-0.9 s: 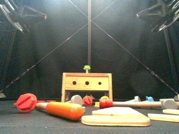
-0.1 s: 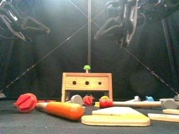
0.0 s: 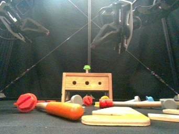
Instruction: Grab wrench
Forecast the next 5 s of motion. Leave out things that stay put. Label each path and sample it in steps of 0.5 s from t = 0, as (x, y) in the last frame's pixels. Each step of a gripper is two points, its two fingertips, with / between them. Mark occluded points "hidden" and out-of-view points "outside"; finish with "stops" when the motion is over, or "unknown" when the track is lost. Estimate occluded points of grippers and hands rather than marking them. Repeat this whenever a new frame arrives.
grey toy wrench: (63, 108) (63, 108) (63, 108) (63, 108) (63, 108) (63, 108) (63, 108) (67, 97) (74, 80) (80, 63) (88, 56)
grey toy bolt: (74, 101) (74, 101) (74, 101) (74, 101) (74, 101) (74, 101) (74, 101) (75, 101) (78, 101) (80, 101) (77, 101)
left gripper: (49, 32)/(48, 34) (48, 34)/(47, 36) (47, 35)/(46, 37) (47, 35)/(46, 37) (47, 35)/(46, 38) (47, 36)/(46, 38) (47, 37)/(46, 39) (46, 37)/(45, 39) stops
right gripper: (91, 46)/(93, 47) (74, 67)/(77, 68) (69, 74)/(72, 74) (74, 83)/(77, 84) (69, 97)/(75, 97) (65, 105)/(78, 105) (63, 107)/(78, 107) (67, 97)/(80, 97) (75, 80)/(84, 79) (83, 63)/(88, 62) (91, 55)/(94, 54)

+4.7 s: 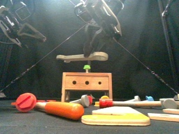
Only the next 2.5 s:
grey toy wrench: (83, 57) (91, 55) (99, 54) (102, 56) (102, 59) (103, 57)
grey toy bolt: (81, 101) (74, 101) (67, 100) (63, 100) stops
left gripper: (46, 39)/(44, 41) (47, 38)/(46, 40) (49, 38)/(48, 39) (52, 40)/(51, 42) (52, 43)/(51, 44) (51, 42)/(51, 44)
right gripper: (86, 56)/(89, 55) (94, 54)/(96, 54) (102, 53)/(104, 52) (105, 55)/(108, 54) (106, 58)/(108, 57) (107, 56)/(109, 55)

